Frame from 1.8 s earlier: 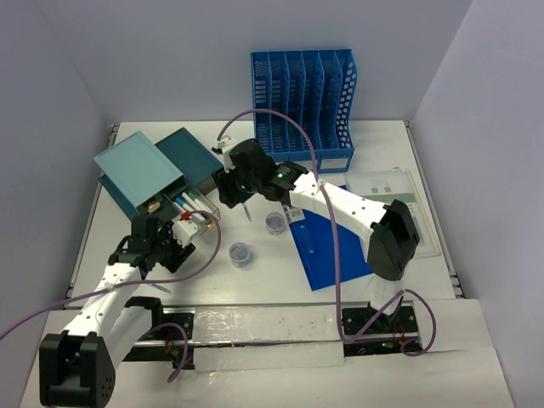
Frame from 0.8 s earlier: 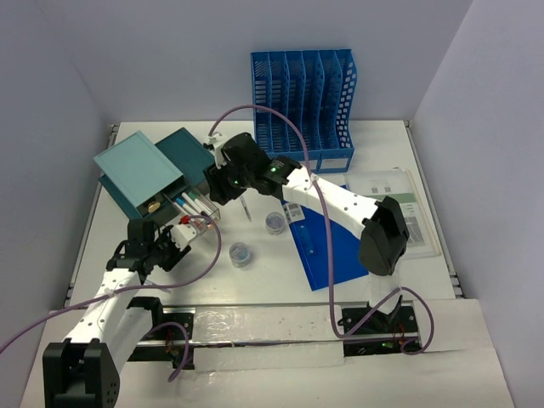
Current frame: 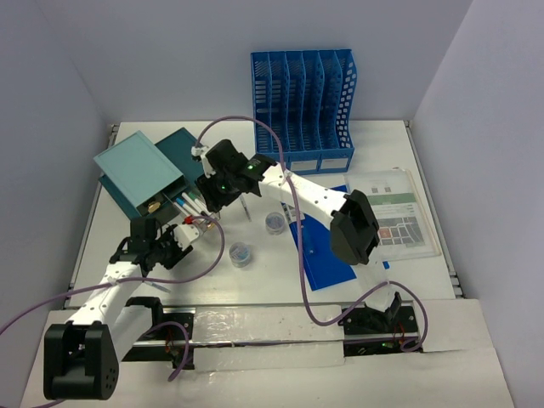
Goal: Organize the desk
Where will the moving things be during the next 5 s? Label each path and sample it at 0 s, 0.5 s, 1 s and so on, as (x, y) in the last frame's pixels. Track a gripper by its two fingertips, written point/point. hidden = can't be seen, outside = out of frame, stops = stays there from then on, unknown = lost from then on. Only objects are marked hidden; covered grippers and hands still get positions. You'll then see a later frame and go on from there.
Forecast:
green-capped white marker: hidden hidden hidden hidden hidden (187, 248) (188, 248) (194, 251) (201, 261) (206, 266) (208, 265)
robot's left gripper: (177, 245)/(184, 255) (180, 246)/(186, 256) (179, 244)/(185, 253) (181, 246)/(187, 256) (181, 249)/(185, 254) (180, 252)/(183, 257) (180, 250)/(182, 253) (180, 257)/(180, 258) (186, 265)/(186, 266) (191, 264)/(191, 266) (188, 243)/(192, 261)
robot's right gripper: (209, 210)/(219, 202) (209, 208)/(218, 202) (210, 197)/(215, 194) (209, 202)/(216, 196) (211, 205)/(216, 201) (213, 204)/(214, 203) (212, 200)/(213, 199) stops

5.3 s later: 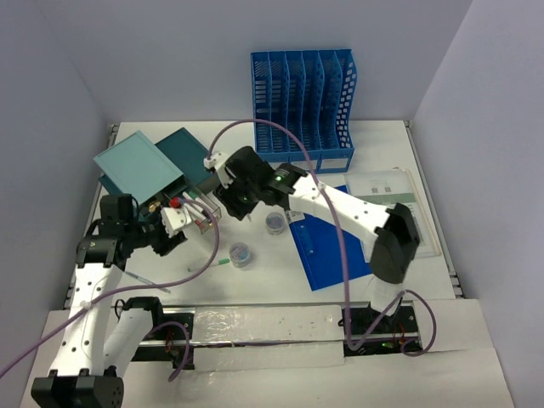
green-capped white marker: (208, 265) hidden hidden (208, 265) (214, 273) (189, 253) (182, 175) (189, 209) (192, 215) stops
robot's left gripper: (180, 221)/(187, 238) (135, 198)/(157, 205) (121, 200)/(145, 203) (123, 198)/(145, 202) (122, 200)/(144, 203) (123, 189)/(145, 192) (118, 165)/(138, 167) (117, 163)/(137, 165) (118, 161)/(137, 163) stops
robot's right gripper: (229, 214)/(236, 203) (208, 277)/(210, 258) (202, 279)/(206, 258) (207, 279)/(211, 262) (213, 274)/(213, 273) (191, 254)/(191, 253) (180, 174)/(180, 173) (191, 211)/(193, 209) (191, 203)/(199, 193) (215, 218)/(223, 210) (211, 222)/(219, 215)

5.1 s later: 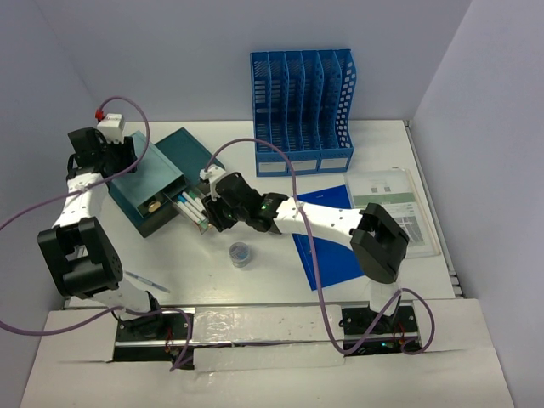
green-capped white marker: (191, 215) (190, 214) (181, 207) (173, 199) hidden hidden hidden hidden hidden hidden hidden
clear marker drawer: (196, 209) (195, 208) (184, 201) (173, 189) (161, 177) (158, 174) (158, 174) (158, 174) hidden hidden hidden
robot's left gripper: (121, 159)/(137, 160) (102, 154)/(119, 153) (102, 154)/(117, 153) (107, 157)/(122, 156) (110, 158)/(124, 158) (111, 158)/(125, 158) (110, 158)/(125, 159) (100, 142)/(116, 142) (108, 154)/(123, 154) stops
robot's right gripper: (210, 221)/(218, 214) (209, 220)/(217, 213) (199, 214)/(206, 209) (184, 200)/(191, 195) (171, 189)/(179, 185) (168, 186)/(177, 182) (167, 185)/(180, 177) (173, 173)/(188, 168) (149, 200)/(163, 196) (147, 201)/(159, 204) (145, 201)/(156, 205)

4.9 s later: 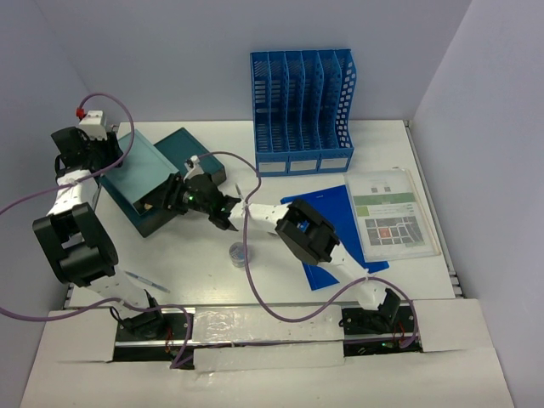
clear drawer with gold knob: (138, 190) (138, 190) (139, 192) (159, 213) (170, 224) stops
grey pen: (243, 202) (243, 202) (243, 202) (243, 202) (243, 202) (243, 202) (243, 202) (243, 202) (216, 190) (150, 160) (154, 181)
robot's left gripper: (108, 153)/(123, 154) (108, 153)/(123, 154) (109, 154)/(124, 154) (109, 154)/(123, 155) (109, 154)/(123, 155) (109, 158)/(125, 158) (105, 156)/(122, 157) (85, 182)/(103, 181) (90, 196)/(108, 195) (94, 201)/(111, 200) (98, 206)/(115, 205)
robot's right gripper: (146, 202)/(157, 205) (147, 200)/(153, 202) (151, 203)/(156, 205) (172, 226)/(177, 227) (174, 239)/(191, 237) (183, 242)/(200, 223) (229, 180)/(249, 170) (237, 206)/(250, 199) (248, 198)/(248, 198) (158, 167)/(158, 167) (163, 207)/(163, 207)

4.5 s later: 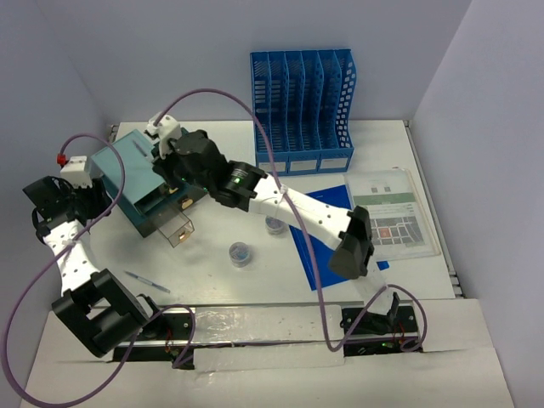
grey pen: (150, 160) (154, 181) (159, 202) (163, 223) (162, 228) stops
blue pen: (147, 282) (147, 282) (147, 282) (147, 282) (147, 282) (150, 278) (158, 267) (162, 264) (170, 265) (172, 265) (174, 260)
robot's left gripper: (94, 201)/(111, 200) (98, 206)/(115, 205) (110, 227)/(125, 233) (127, 255)/(135, 268) (133, 264)/(137, 279) (135, 270)/(136, 274) (135, 273)/(135, 273) (140, 268)/(140, 268) (147, 272)/(147, 272) (150, 270)/(150, 270) (155, 262)/(155, 262)
robot's right gripper: (158, 167)/(158, 167) (163, 207)/(163, 207) (165, 218)/(175, 208) (169, 213)/(180, 203) (175, 214)/(185, 204) (176, 216)/(187, 205) (177, 216)/(187, 206) (179, 213)/(190, 202) (194, 224)/(204, 212) (190, 234)/(197, 220) (189, 262)/(192, 242)

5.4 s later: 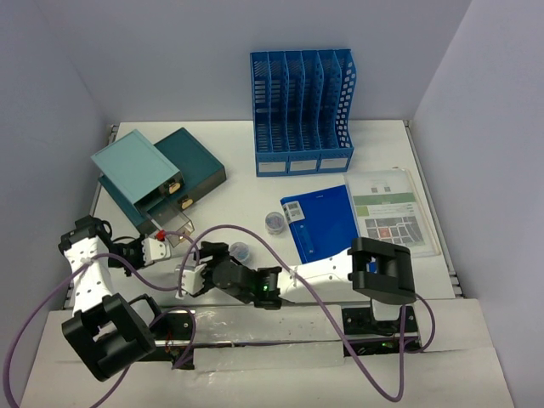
robot's left gripper: (157, 260)/(157, 260) (159, 260)/(159, 260) (158, 257)/(158, 257) (159, 256)/(159, 256) (159, 255)/(159, 255) (159, 255)/(159, 255) (159, 255)/(159, 255) (159, 255)/(159, 255) (157, 241)/(160, 261) (154, 227)/(162, 258) (141, 203)/(161, 229)
robot's right gripper: (199, 263)/(202, 242) (206, 258)/(214, 232) (206, 250)/(212, 230) (198, 247)/(204, 236) (198, 249)/(203, 243) (197, 248)/(200, 243) (195, 248)/(197, 246) (196, 248)/(196, 247) (196, 249)/(196, 248) (199, 250)/(200, 250) (199, 246)/(199, 245)

